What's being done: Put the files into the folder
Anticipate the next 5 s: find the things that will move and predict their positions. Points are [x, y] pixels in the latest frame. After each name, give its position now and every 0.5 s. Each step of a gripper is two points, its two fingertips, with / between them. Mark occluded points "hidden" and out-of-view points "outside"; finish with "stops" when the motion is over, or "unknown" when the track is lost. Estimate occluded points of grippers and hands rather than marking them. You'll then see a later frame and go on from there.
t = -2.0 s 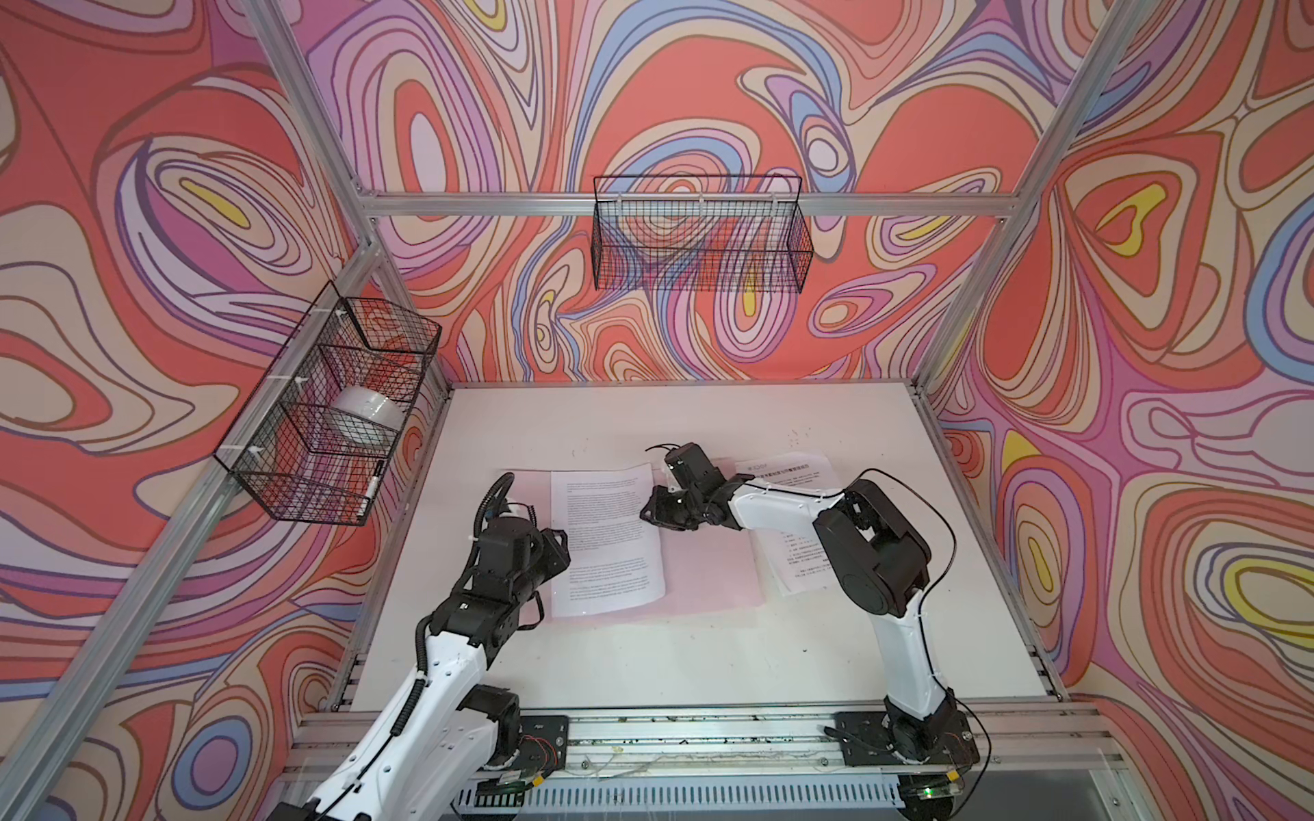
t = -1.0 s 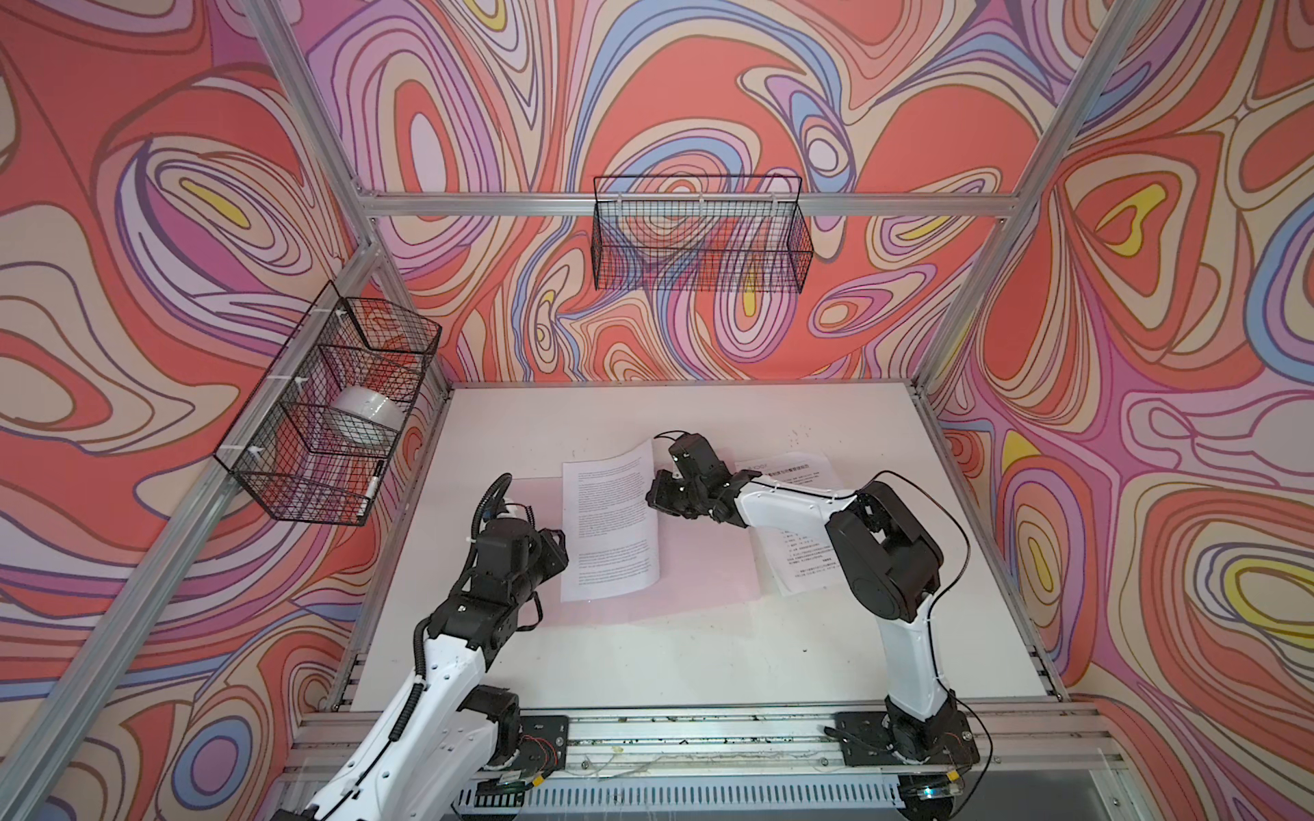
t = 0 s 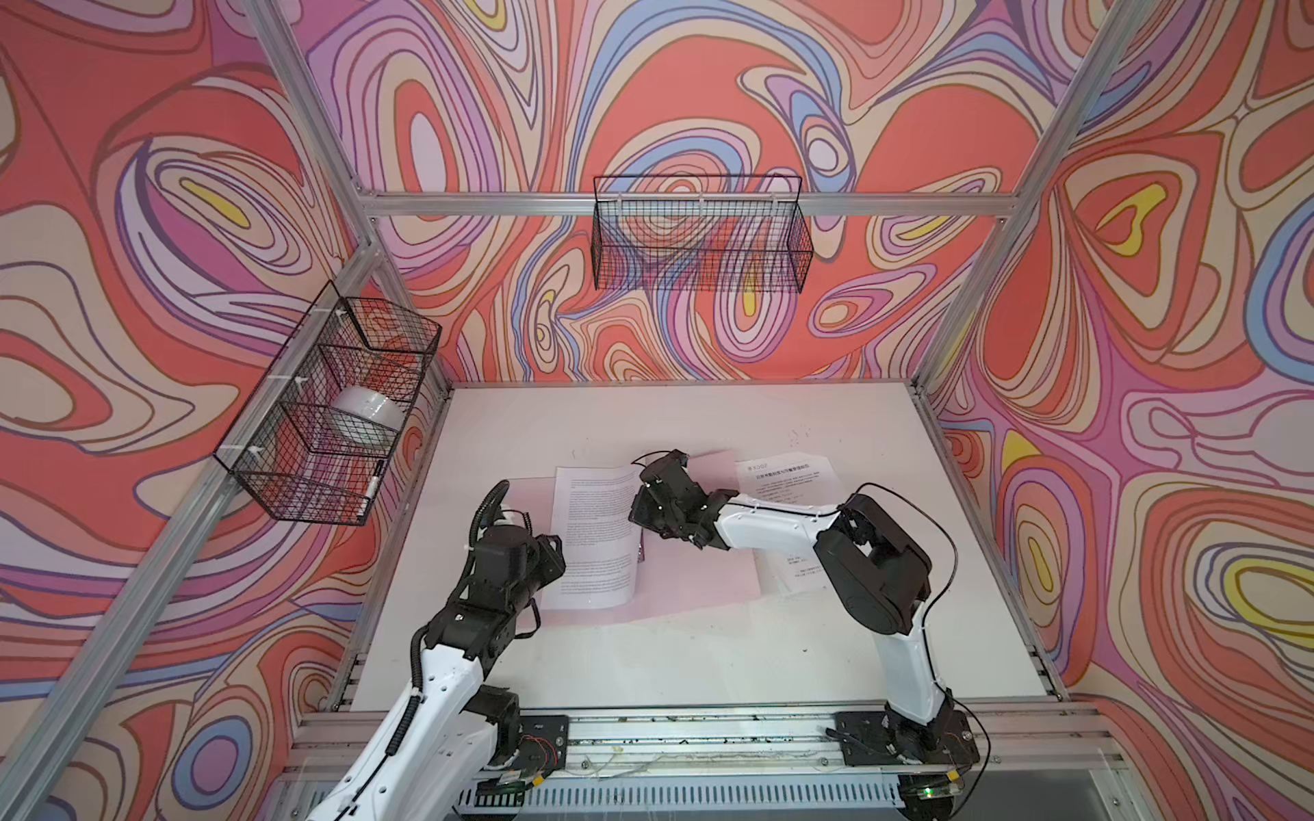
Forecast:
white sheet with dense printed text: [595, 538] [585, 541] [576, 543] [568, 545] [561, 547] [561, 547] [579, 534] stops
robot's left gripper: [538, 551]/[557, 540] [537, 556]/[555, 544] [535, 560]/[554, 548] [534, 560]/[553, 548] [533, 562]/[552, 551] [531, 564]/[551, 551] [504, 552]/[526, 536] [489, 533]/[510, 516] [474, 534]/[495, 515] [483, 537]/[502, 517] [495, 531]/[510, 512]
robot's right gripper: [635, 509]/[635, 509] [626, 514]/[626, 514] [619, 518]/[619, 518] [609, 517]/[609, 517] [599, 526]/[599, 526] [596, 524]/[603, 528] [628, 498]/[636, 503] [642, 471]/[656, 479] [676, 516]/[692, 523] [696, 533]/[711, 540] [690, 524]/[704, 530]

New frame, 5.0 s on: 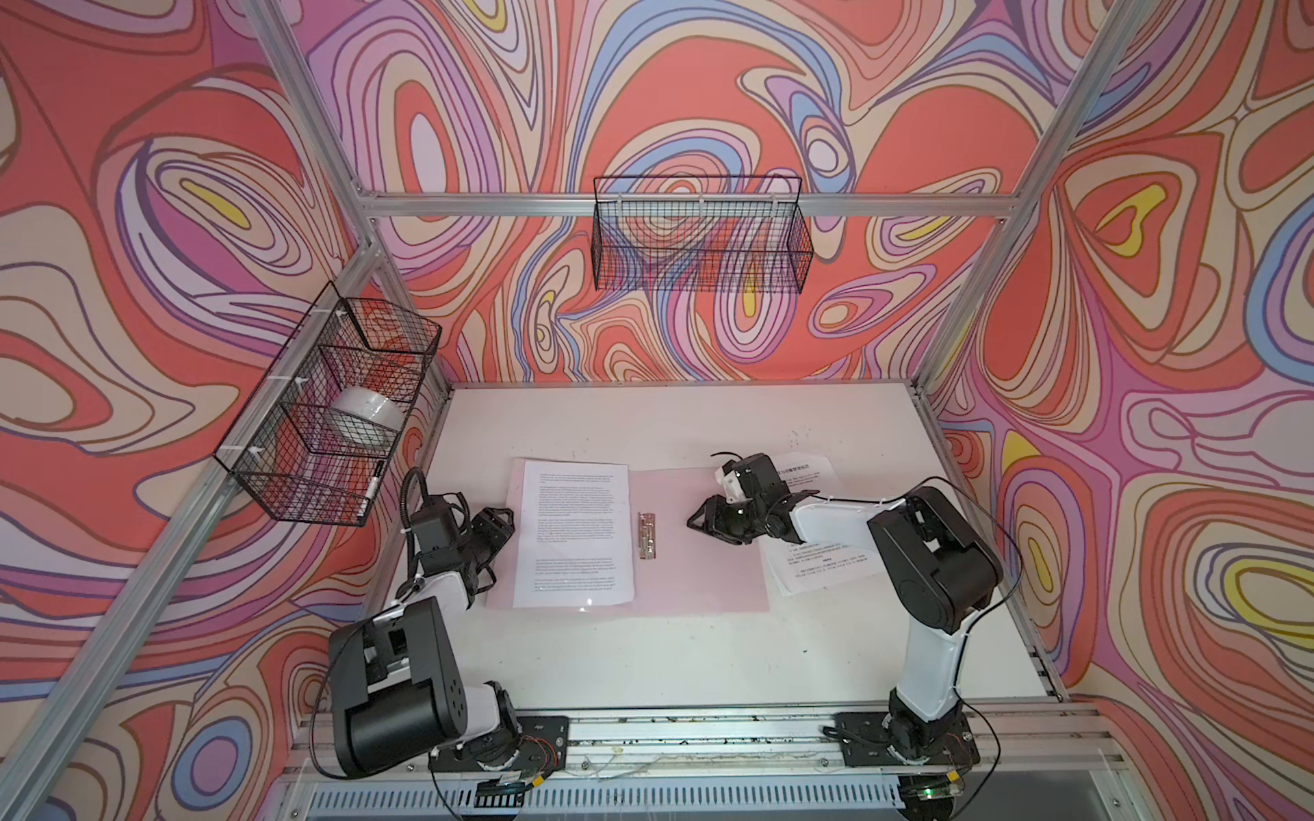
robot's left gripper: [495, 531]/[510, 512] [502, 522]/[511, 507] [506, 510]/[510, 504] stops
robot's right gripper: [690, 524]/[704, 530] [688, 523]/[701, 528] [686, 520]/[699, 525] [682, 516]/[694, 521] [678, 513]/[689, 517] [676, 513]/[687, 517] [648, 543]/[663, 546] [643, 557]/[653, 560] [640, 570]/[643, 571] [637, 575]/[637, 575] [633, 578]/[633, 578]

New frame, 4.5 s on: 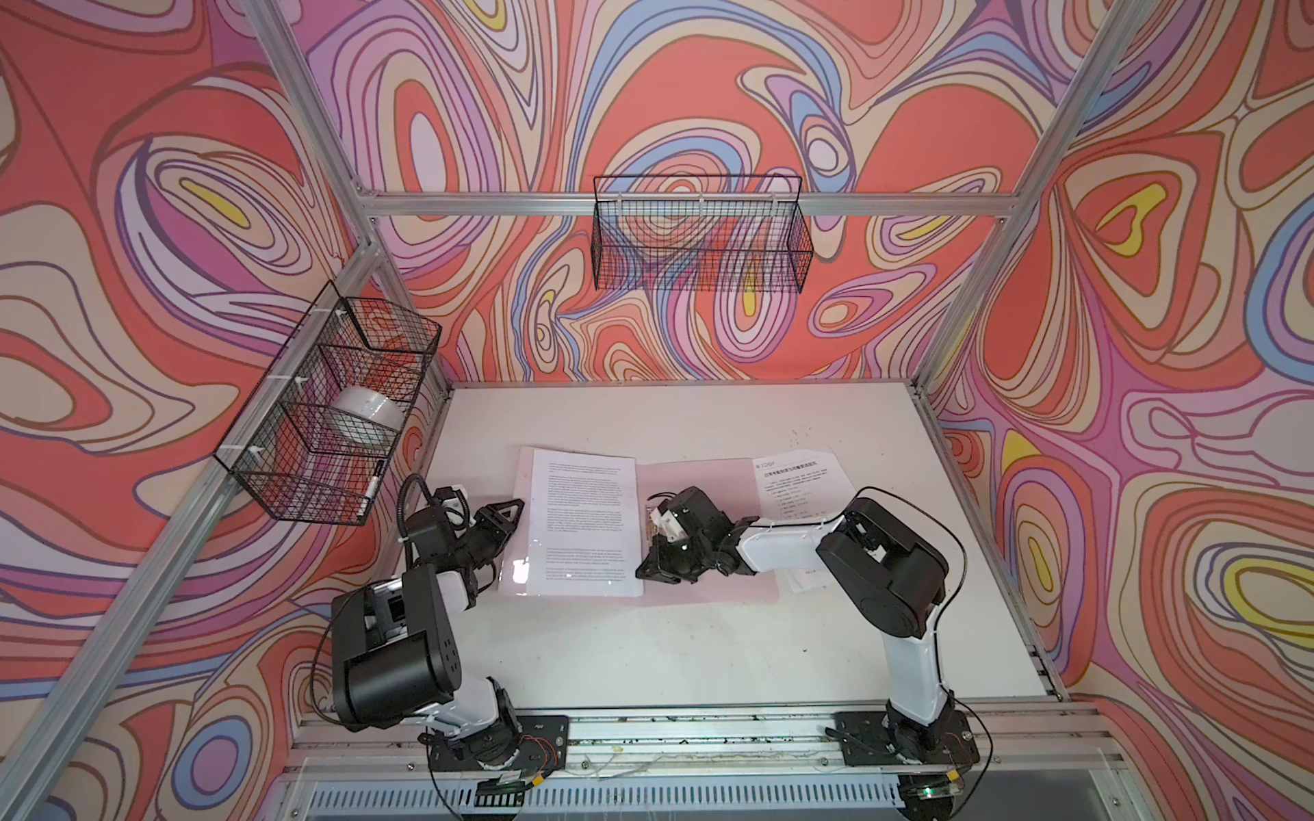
robot's right gripper: [637, 575]/[637, 575] [633, 578]/[633, 578] [629, 581]/[629, 581] [644, 575]/[644, 575] [639, 567]/[639, 567] [621, 575]/[621, 575] [615, 578]/[615, 578] [603, 573]/[628, 575] [627, 484]/[653, 487] [620, 469]/[646, 469] [620, 470]/[645, 471]

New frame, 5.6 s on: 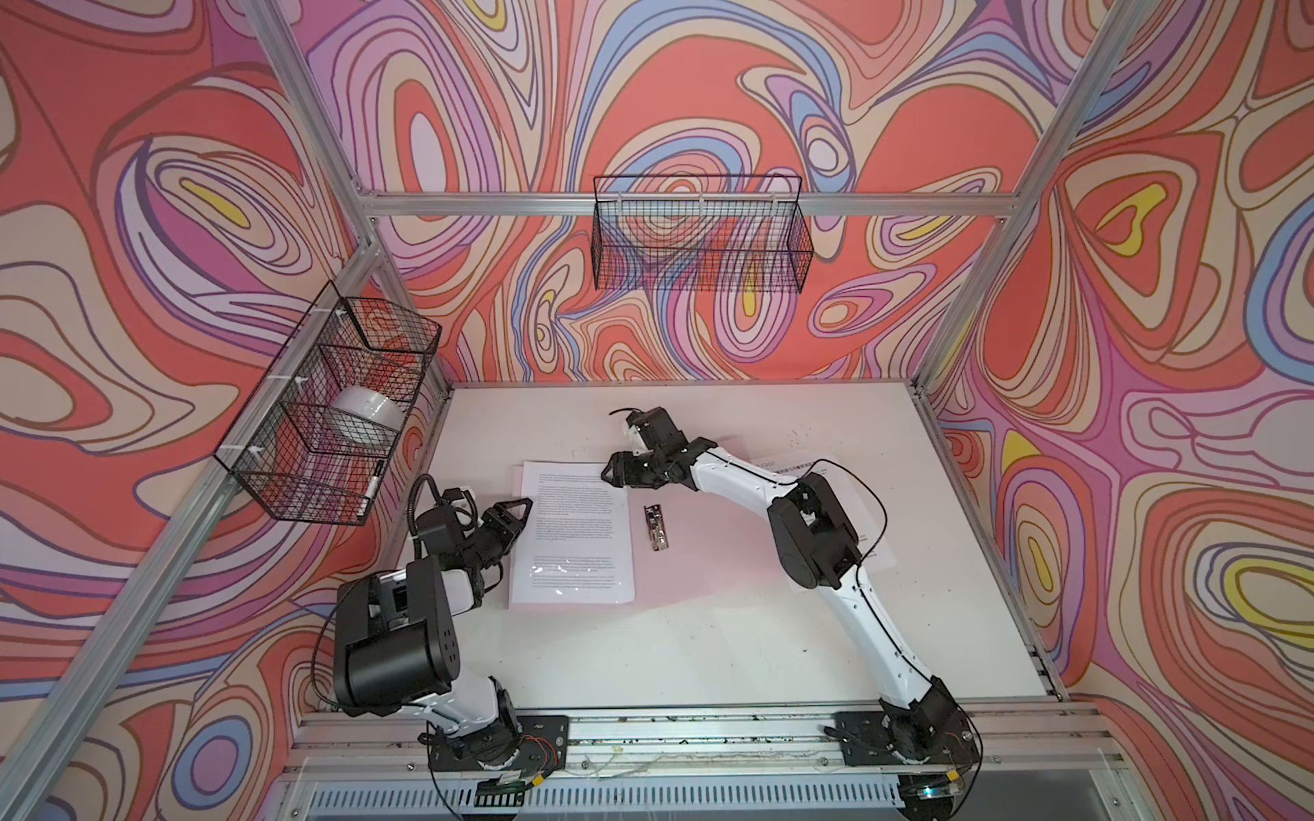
robot's right gripper: [603, 476]/[625, 477] [600, 483]/[621, 486] [587, 489]/[607, 492] [584, 486]/[604, 490] [586, 485]/[609, 488] [613, 470]/[632, 471] [624, 514]/[641, 516] [623, 562]/[639, 563] [623, 579]/[632, 580] stops

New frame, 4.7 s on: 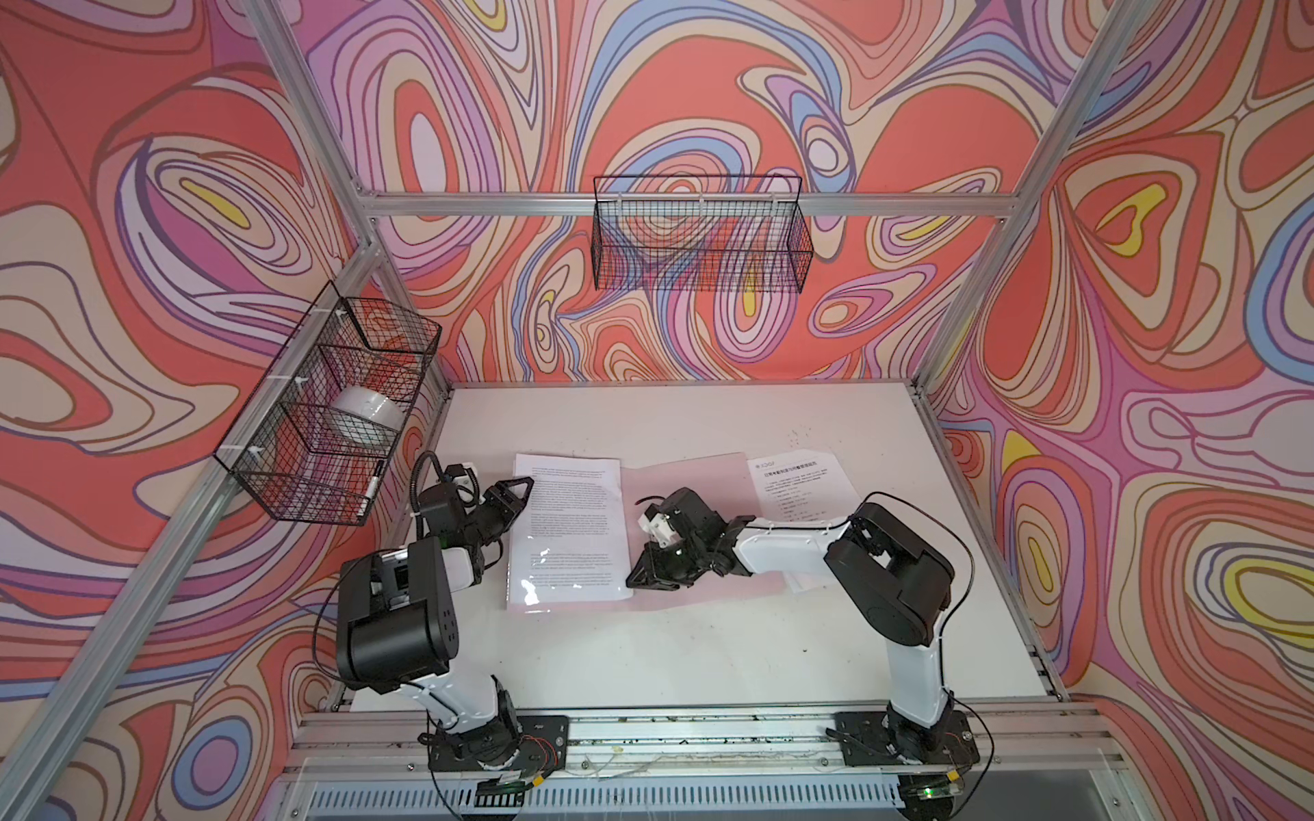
robot's right gripper: [627, 583]/[633, 585] [625, 586]/[626, 586] [625, 591]/[625, 591] [628, 595]/[630, 595] [630, 525]/[651, 525] [622, 490]/[640, 491] [621, 481]/[636, 484] [615, 479]/[627, 484] [613, 479]/[619, 483] [620, 486]/[620, 486] [613, 490]/[613, 490]

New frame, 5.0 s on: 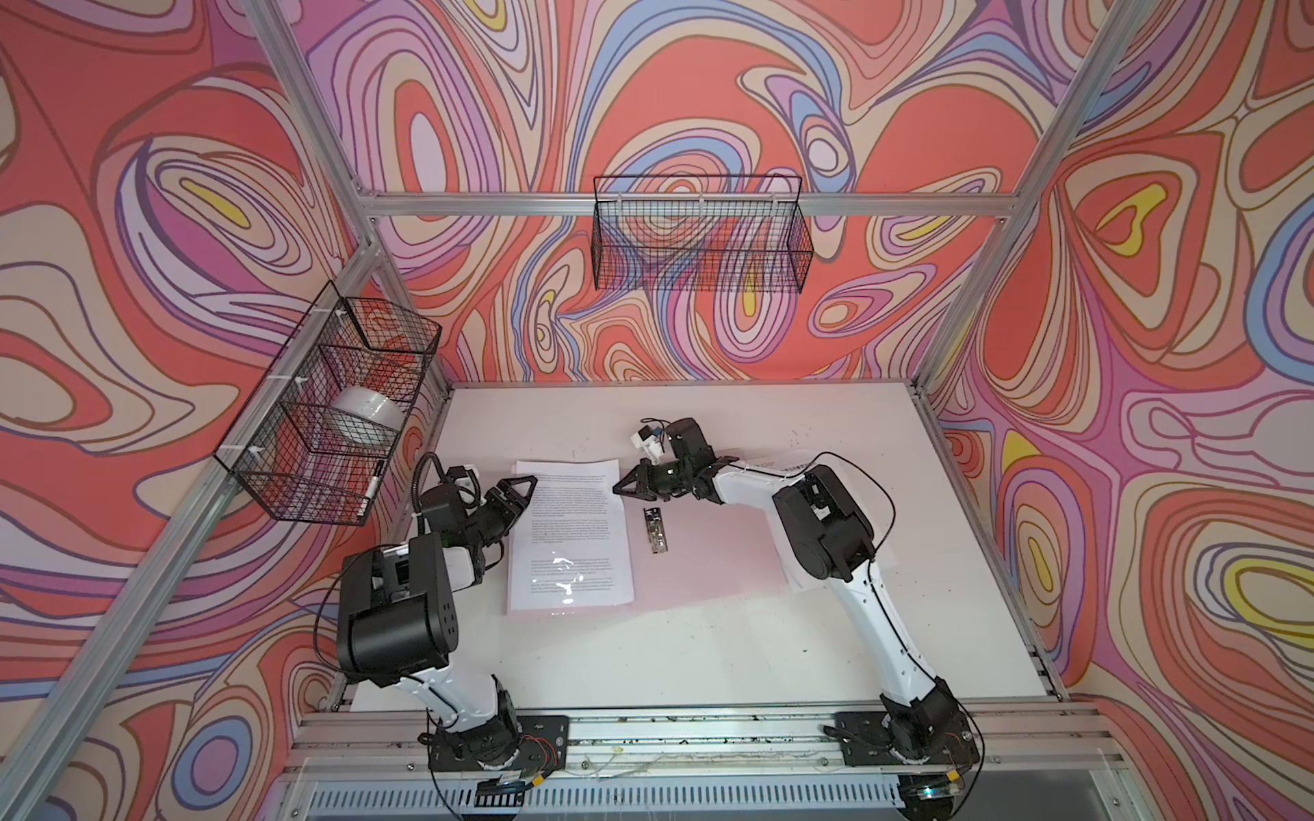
robot's left gripper: [523, 499]/[535, 480] [523, 500]/[535, 481] [524, 501]/[536, 482] [526, 493]/[537, 475] [526, 492]/[537, 474] [527, 491]/[537, 474] [526, 488]/[537, 471] [537, 513]/[550, 493] [526, 482]/[539, 463] [510, 471]/[526, 446] [482, 454]/[512, 431]
robot's right gripper: [613, 490]/[613, 490] [604, 499]/[604, 499] [600, 503]/[600, 503] [595, 512]/[595, 512] [600, 494]/[614, 497] [609, 477]/[624, 478] [619, 538]/[638, 535] [626, 581]/[643, 578] [612, 573]/[629, 573] [595, 555]/[614, 556] [618, 525]/[638, 526]

